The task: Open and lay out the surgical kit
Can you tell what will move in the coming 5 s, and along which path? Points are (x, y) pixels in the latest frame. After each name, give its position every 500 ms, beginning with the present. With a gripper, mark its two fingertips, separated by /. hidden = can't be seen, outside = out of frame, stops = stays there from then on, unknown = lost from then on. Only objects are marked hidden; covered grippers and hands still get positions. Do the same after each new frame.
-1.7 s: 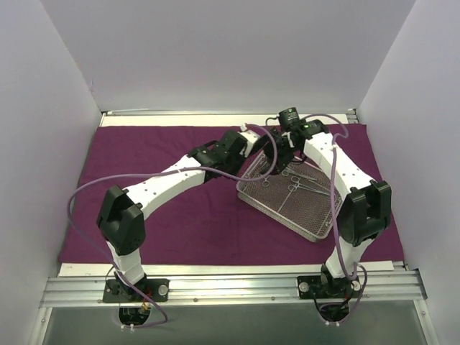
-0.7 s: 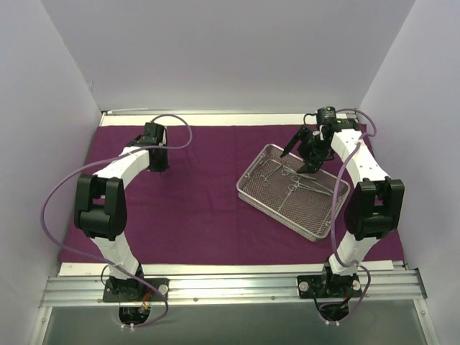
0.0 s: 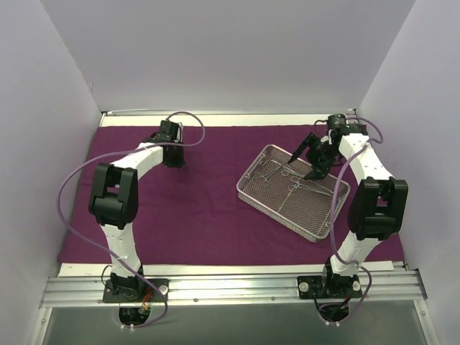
robot's left gripper: (181, 166)/(181, 166) (192, 164)/(192, 164) (197, 161)/(197, 161) (196, 161)/(197, 161) (194, 166)/(202, 161) (189, 151)/(205, 146) (183, 165)/(198, 164) (171, 164)/(186, 162) (163, 166)/(178, 164) (161, 166)/(175, 163) (160, 166)/(174, 164)
robot's right gripper: (290, 163)/(303, 177) (291, 168)/(304, 181) (292, 168)/(305, 181) (292, 170)/(305, 183) (292, 171)/(305, 184) (289, 171)/(300, 178) (294, 171)/(302, 176) (272, 159)/(275, 161) (269, 156)/(272, 158) (267, 159)/(269, 161) (268, 160)/(268, 160)

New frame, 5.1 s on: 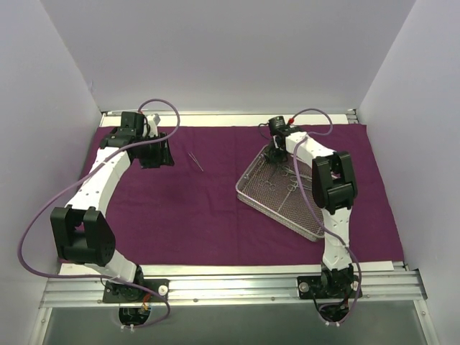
long steel tweezers: (260, 168) (262, 168) (262, 165) (257, 160) (256, 150) (252, 143) (250, 140) (248, 140) (206, 149) (189, 157) (183, 160)
robot's left gripper: (160, 166)/(174, 164) (169, 165)/(182, 161) (199, 154)/(214, 153) (232, 149)/(247, 153) (237, 156)/(245, 154) (247, 155)/(251, 154) (250, 155)/(253, 155) (253, 154)/(253, 154) (215, 152)/(215, 152) (191, 160)/(191, 160) (185, 164)/(185, 164)
robot's right gripper: (268, 160)/(268, 160) (272, 159)/(272, 159) (273, 157)/(273, 157) (261, 153)/(261, 153) (259, 143)/(259, 143) (255, 137)/(255, 137) (252, 135)/(252, 135) (250, 136)/(250, 136) (279, 128)/(295, 138) (288, 143)/(306, 154) (291, 147)/(309, 158)

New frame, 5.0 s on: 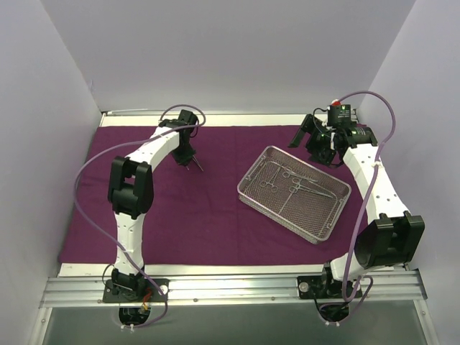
long ring-handled steel forceps: (308, 188) (308, 188) (308, 188) (308, 188) (308, 188) (308, 188) (308, 188) (308, 188) (308, 193) (306, 197) (292, 178)
robot's left gripper: (185, 165)/(185, 165) (189, 169)/(189, 169) (190, 173)/(192, 172) (190, 174)/(197, 168) (186, 166)/(196, 161) (182, 183)/(194, 182) (176, 179)/(187, 177) (175, 177)/(186, 176) (172, 177)/(183, 175) (172, 174)/(183, 172) (189, 163)/(198, 158)
robot's right gripper: (291, 147)/(309, 158) (290, 148)/(308, 158) (289, 149)/(307, 160) (289, 150)/(307, 161) (299, 160)/(314, 172) (311, 190)/(324, 200) (313, 186)/(320, 198) (320, 187)/(325, 196) (323, 193)/(325, 196) (319, 191)/(319, 192) (301, 163)/(302, 164)

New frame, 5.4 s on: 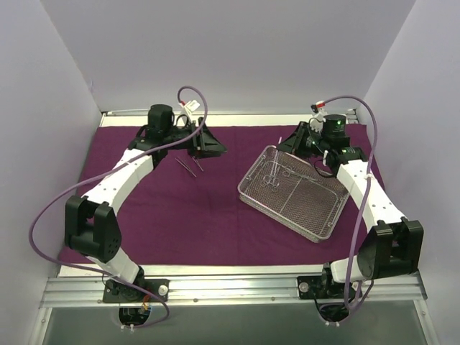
long ring-handled steel forceps: (275, 165) (260, 163) (257, 166) (249, 161) (242, 158) (241, 155) (241, 155) (241, 155) (221, 158) (200, 161) (178, 171)
robot's left gripper: (220, 153)/(227, 149) (232, 148)/(236, 145) (234, 147)/(234, 146) (237, 147)/(234, 147) (244, 151)/(241, 153) (245, 152)/(240, 154) (245, 153)/(242, 153) (243, 153)/(242, 152) (229, 146)/(228, 145) (207, 139)/(207, 138) (175, 173)/(178, 171)
robot's right gripper: (279, 148)/(279, 148) (262, 147)/(262, 147) (257, 150)/(258, 150) (250, 144)/(250, 144) (243, 141)/(243, 141) (242, 139)/(242, 139) (241, 139)/(242, 139) (241, 139)/(241, 139) (239, 139)/(242, 139) (257, 131)/(268, 135) (268, 141)/(282, 146)

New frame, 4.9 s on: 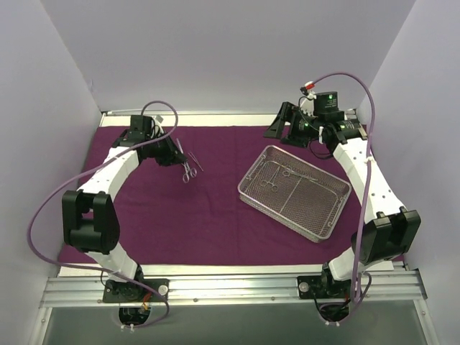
long ring-handled steel forceps: (185, 162) (174, 174) (174, 174) (175, 176) (176, 178) stops
robot's left gripper: (185, 160)/(187, 159) (171, 173)/(173, 171) (171, 172)/(174, 170) (173, 179)/(175, 177) (173, 179)/(175, 177) (172, 182)/(177, 177) (170, 182)/(177, 175) (170, 167)/(180, 163) (160, 173)/(170, 169) (158, 176)/(167, 172) (157, 174)/(166, 171)
robot's right gripper: (267, 137)/(281, 142) (273, 143)/(288, 149) (279, 145)/(294, 151) (282, 145)/(298, 151) (283, 145)/(298, 151) (284, 145)/(299, 151) (284, 145)/(299, 152) (287, 169)/(301, 175) (294, 178)/(306, 186) (270, 164)/(281, 169) (273, 172)/(280, 175)

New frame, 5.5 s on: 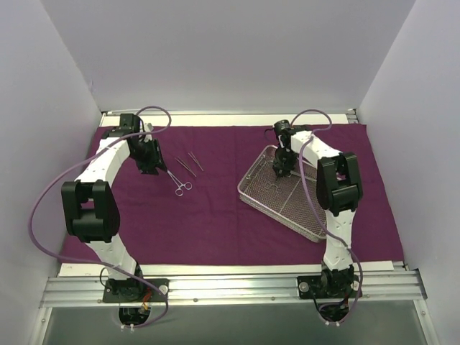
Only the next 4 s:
short ring-handled steel forceps: (276, 180) (275, 174) (267, 171) (263, 170) (271, 174) (275, 177) (275, 177) (276, 176) (276, 171)
robot's left gripper: (158, 174)/(167, 170) (164, 164)/(172, 160) (200, 152)/(205, 148) (217, 137)/(219, 134) (206, 151)/(214, 149) (203, 161)/(211, 159) (201, 162)/(210, 159) stops
robot's right gripper: (278, 174)/(279, 175) (277, 166)/(278, 167) (262, 154)/(263, 154) (251, 142)/(251, 142) (270, 146)/(276, 148) (263, 174)/(274, 176) (269, 177)/(279, 178) (276, 183)/(276, 183) (274, 179)/(275, 179)

